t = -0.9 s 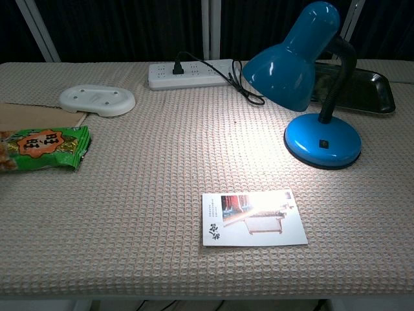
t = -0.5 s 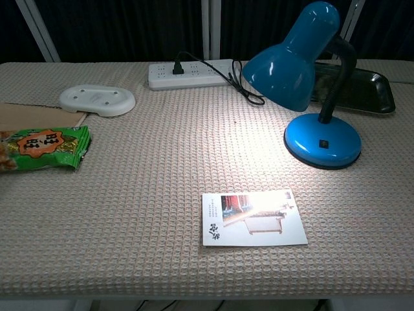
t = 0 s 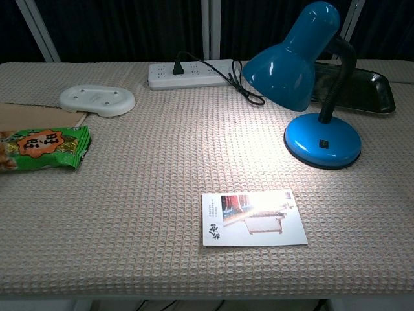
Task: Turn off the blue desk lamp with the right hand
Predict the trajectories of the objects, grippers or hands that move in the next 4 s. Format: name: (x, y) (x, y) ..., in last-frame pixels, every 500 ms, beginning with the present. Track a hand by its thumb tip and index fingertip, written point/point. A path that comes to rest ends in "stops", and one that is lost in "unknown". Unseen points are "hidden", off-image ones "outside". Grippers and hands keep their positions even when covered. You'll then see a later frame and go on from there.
right robot hand: outside outside (395, 138)/(352, 108) (369, 154)/(329, 127) (367, 162)/(327, 137) (366, 167)/(325, 139) (364, 167)/(323, 142) (390, 139)/(349, 111) outside

